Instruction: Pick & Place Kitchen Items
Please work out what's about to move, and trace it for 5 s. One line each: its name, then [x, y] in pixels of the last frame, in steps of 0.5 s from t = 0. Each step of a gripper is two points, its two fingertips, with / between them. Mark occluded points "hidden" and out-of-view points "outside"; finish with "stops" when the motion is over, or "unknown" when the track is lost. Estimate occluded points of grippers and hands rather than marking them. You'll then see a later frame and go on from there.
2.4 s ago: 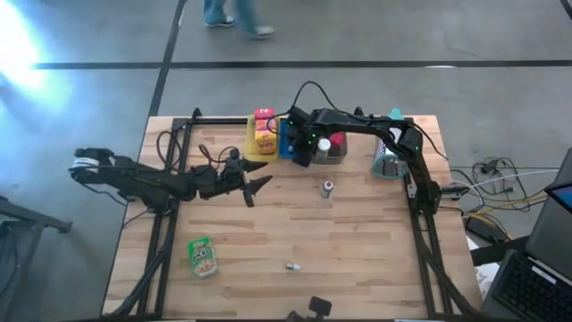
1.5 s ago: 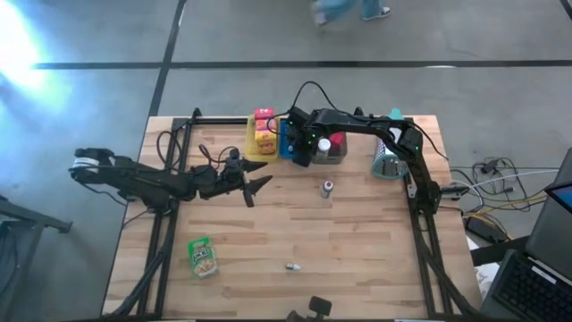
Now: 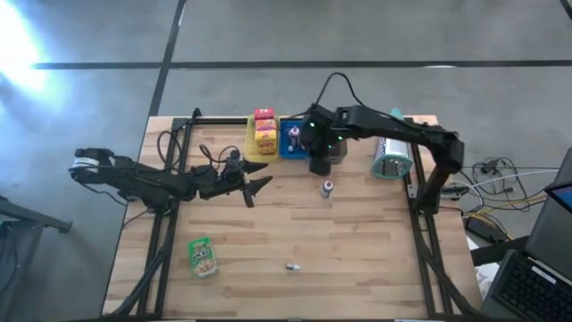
robot's left gripper: [268, 164]/[272, 176] [268, 164]/[272, 176] [275, 193]/[276, 207] [279, 242]/[276, 258] [289, 262]/[285, 278] [291, 263]/[288, 279] [289, 257]/[287, 270] stops
robot's right gripper: [308, 156]/[308, 152] [314, 179]/[314, 179] [328, 206]/[328, 206] [337, 215]/[337, 215] stops

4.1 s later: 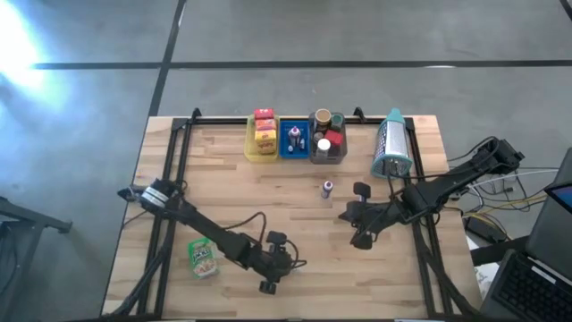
small bottle with white cap: [293, 267] hidden hidden hidden hidden [300, 259] [303, 243] [307, 215] [308, 207] stops
robot's left gripper: [290, 261]/[287, 274] [290, 262]/[288, 274] [289, 259]/[287, 272] [288, 259]/[287, 270] [288, 261]/[288, 267] [290, 260]/[290, 266] [301, 237]/[301, 243] [306, 213]/[305, 217] [307, 207]/[306, 211] stops
robot's right gripper: [339, 218]/[339, 218] [339, 218]/[339, 218] [339, 218]/[339, 218] [339, 218]/[339, 218] [339, 218]/[339, 218] [339, 218]/[339, 218] [339, 218]/[339, 218] [333, 209]/[333, 209] [327, 205]/[328, 195] [313, 213]/[311, 199] [311, 212]/[310, 202]

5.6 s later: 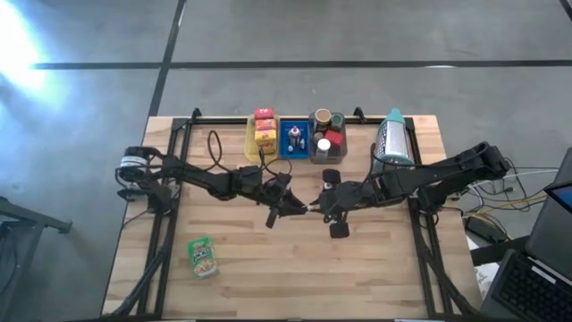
robot's left gripper: [306, 207]/[305, 212] [305, 198]/[304, 208] [270, 159]/[276, 169] stops
robot's right gripper: [311, 209]/[311, 206] [313, 209]/[313, 205] [313, 174]/[314, 172] [302, 150]/[303, 148] [298, 147]/[298, 145] [298, 144]/[299, 142] [296, 148]/[297, 146] [297, 151]/[298, 149] [297, 155]/[298, 152] [296, 156]/[298, 150] [297, 152]/[299, 148]

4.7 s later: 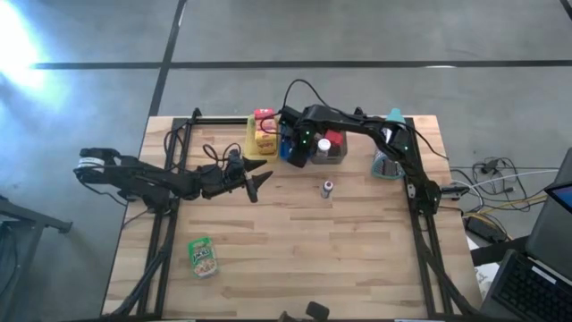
robot's left gripper: [267, 161]/[272, 171] [267, 161]/[272, 171] [267, 161]/[272, 171] [272, 170]/[276, 181] [247, 184]/[256, 194] [248, 201]/[256, 213] [247, 206]/[255, 217] [248, 199]/[257, 210] [244, 197]/[259, 211] [209, 225]/[235, 223] [193, 236]/[220, 230]
robot's right gripper: [298, 157]/[301, 151] [298, 148]/[300, 144] [302, 149]/[302, 149] [320, 157]/[320, 157] [343, 169]/[343, 169] [354, 170]/[354, 170] [354, 180]/[354, 180] stops

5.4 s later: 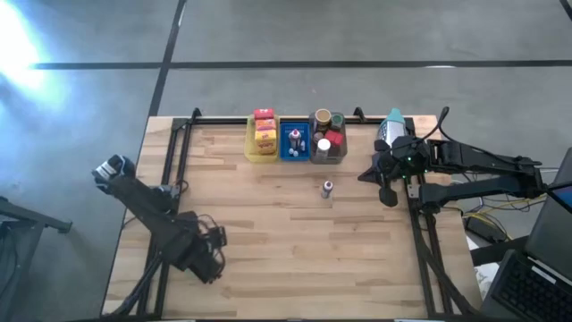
green snack pack: hidden [203, 257] [203, 257] [203, 257] [202, 256] [202, 255] [201, 255] [201, 253] [213, 239] [236, 210] [253, 178]
robot's left gripper: [186, 243]/[213, 237] [187, 244]/[212, 239] [186, 249]/[210, 242] [187, 250]/[210, 243] [187, 251]/[210, 244] [185, 250]/[208, 242] [189, 248]/[211, 239] [191, 245]/[211, 239] [205, 226]/[222, 223] [226, 198]/[245, 199] [249, 160]/[270, 164]

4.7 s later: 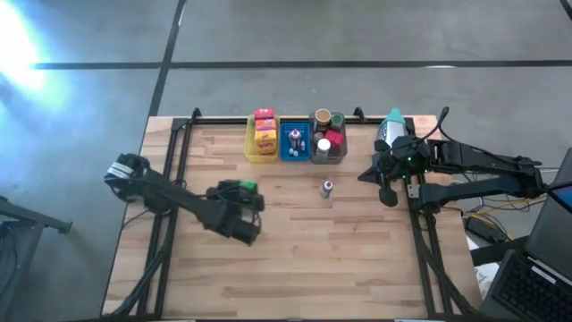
green snack pack: [245, 199] [259, 165] [261, 152] [260, 142] [260, 140] [261, 140] [262, 140] [264, 143] stops
robot's left gripper: [237, 183]/[256, 186] [251, 149]/[273, 151] [252, 139]/[273, 137] [250, 130]/[270, 126] [249, 128]/[269, 126] [250, 128]/[270, 125] [250, 128]/[270, 125] [252, 131]/[272, 128] [253, 132]/[273, 130] stops

